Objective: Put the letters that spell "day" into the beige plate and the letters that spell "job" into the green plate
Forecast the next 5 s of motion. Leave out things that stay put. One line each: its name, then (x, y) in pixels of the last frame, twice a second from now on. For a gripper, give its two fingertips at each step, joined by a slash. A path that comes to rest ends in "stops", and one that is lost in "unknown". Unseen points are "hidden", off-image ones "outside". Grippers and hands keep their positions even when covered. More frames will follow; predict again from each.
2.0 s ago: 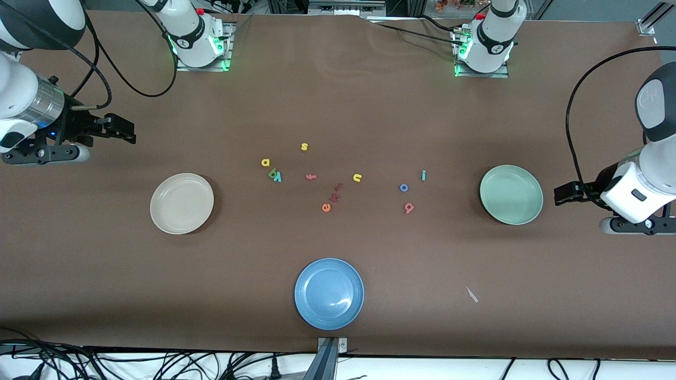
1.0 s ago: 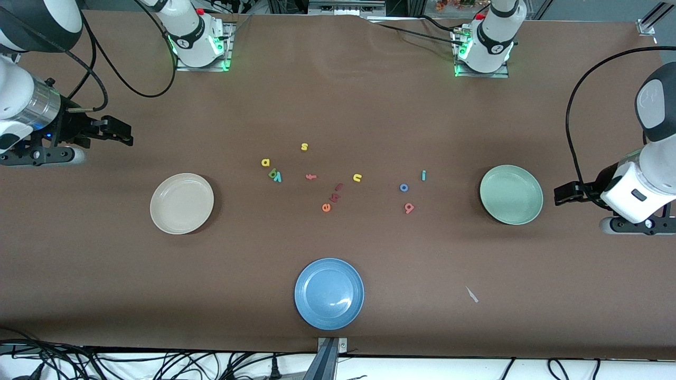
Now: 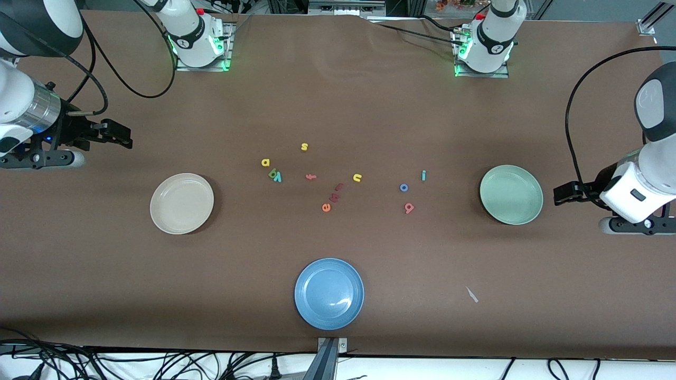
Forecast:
robot's left gripper: (557, 201)/(597, 201) (557, 201)/(597, 201) (557, 201)/(597, 201) (556, 201)/(597, 201) (556, 201)/(596, 201) (556, 201)/(596, 201) (556, 201)/(596, 201) (555, 201)/(596, 201) (556, 201)/(597, 201) (550, 200)/(590, 201) (533, 197)/(573, 200)
robot's right gripper: (91, 147)/(129, 145) (92, 148)/(130, 146) (92, 148)/(130, 146) (92, 148)/(130, 146) (88, 148)/(127, 146) (88, 148)/(126, 147) (91, 152)/(129, 150) (81, 154)/(120, 152) (84, 154)/(122, 152) (78, 153)/(116, 151) (76, 153)/(115, 150)

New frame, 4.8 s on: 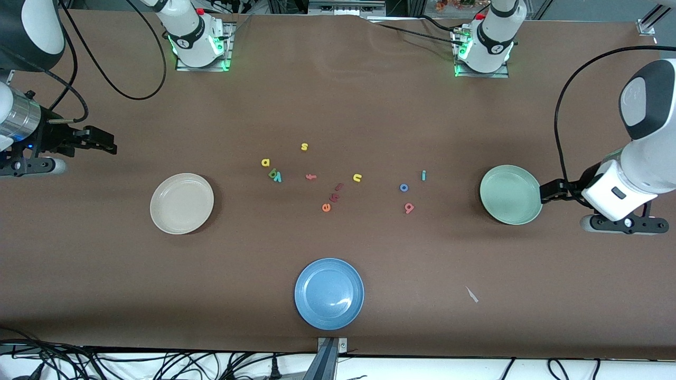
robot's left gripper: (543, 199)/(584, 201) (513, 192)/(553, 197) (466, 182)/(501, 182) (425, 184)/(457, 181) (396, 185)/(423, 178) (387, 186)/(410, 180) (390, 188)/(407, 183) (392, 189)/(409, 186) (394, 189)/(406, 187) (397, 189)/(404, 188) (428, 201)/(436, 199)

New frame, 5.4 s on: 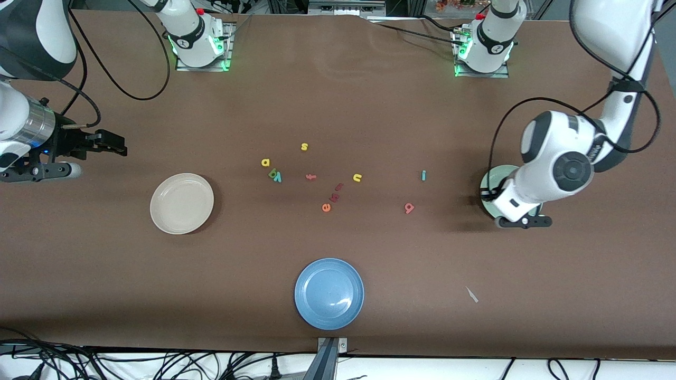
robot's left gripper: (486, 198)/(494, 198) (518, 191)/(526, 192) (513, 195)/(530, 197) (455, 204)/(484, 204) (393, 216)/(420, 210) (398, 219)/(422, 215) (393, 214)/(415, 210) (397, 213)/(416, 210) (403, 212)/(412, 211) stops
robot's right gripper: (88, 156)/(125, 152) (94, 159)/(131, 155) (167, 175)/(201, 171) (219, 176)/(248, 174) (236, 165)/(263, 167) (246, 157)/(272, 158) (251, 159)/(275, 158) (254, 160)/(273, 159) (258, 162)/(269, 161) (258, 163)/(266, 163) (211, 176)/(220, 175)

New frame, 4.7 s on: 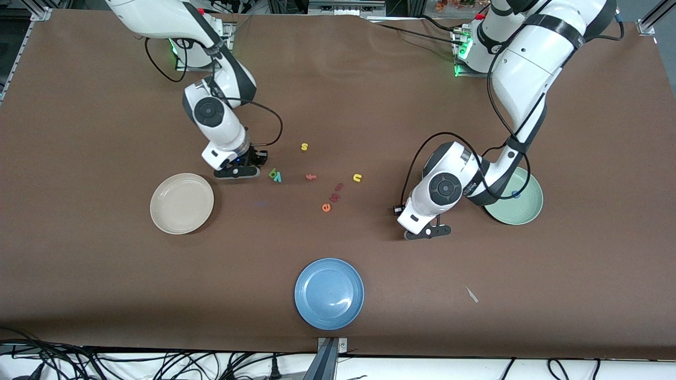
robot's left gripper: (406, 212)/(410, 212) (407, 212)/(409, 212) (420, 214)/(422, 213) (477, 205)/(479, 205) (519, 200)/(521, 200) (502, 201)/(518, 204) (450, 191)/(478, 190) (406, 184)/(429, 182) (407, 182)/(431, 182) (410, 183)/(436, 183) (407, 178)/(432, 178)
robot's right gripper: (249, 167)/(256, 167) (182, 183)/(191, 181) (158, 188)/(178, 182) (200, 189)/(223, 184) (246, 186)/(269, 185) (263, 183)/(285, 184) (270, 182)/(291, 183) (273, 182)/(289, 183) (277, 180)/(287, 180) (275, 178)/(284, 178) (253, 180)/(262, 180)

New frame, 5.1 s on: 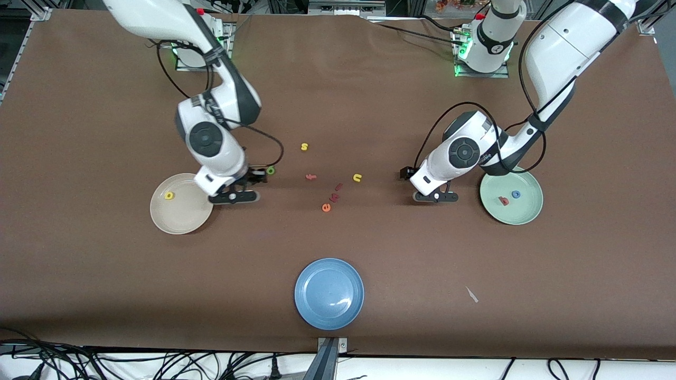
green letter d: (270, 170) (270, 170) hidden hidden hidden hidden (270, 170) (270, 170) (271, 171) (245, 176) (214, 182)
robot's left gripper: (406, 177)/(432, 178) (411, 177)/(426, 178) (416, 181)/(418, 181) (448, 187)/(450, 187) (503, 192)/(505, 193) (504, 191)/(511, 192) (515, 199)/(544, 201) (547, 203)/(583, 206) (548, 201)/(588, 205) (541, 205)/(582, 208) (554, 208)/(595, 208)
robot's right gripper: (244, 183)/(254, 182) (179, 198)/(189, 196) (180, 193)/(203, 189) (232, 176)/(259, 177) (251, 169)/(276, 174) (257, 163)/(281, 168) (260, 165)/(283, 169) (264, 167)/(280, 170) (270, 169)/(277, 170) (261, 168)/(268, 169) (204, 174)/(212, 174)

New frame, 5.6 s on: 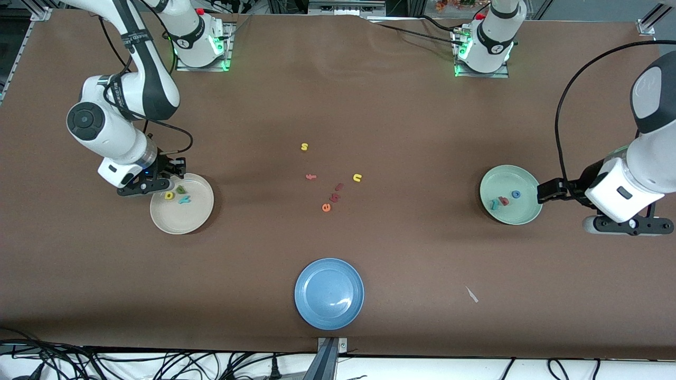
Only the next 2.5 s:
robot's right gripper: (169, 178)/(182, 176) (159, 182)/(185, 178) (133, 171)/(168, 165) (103, 149)/(144, 141) stops

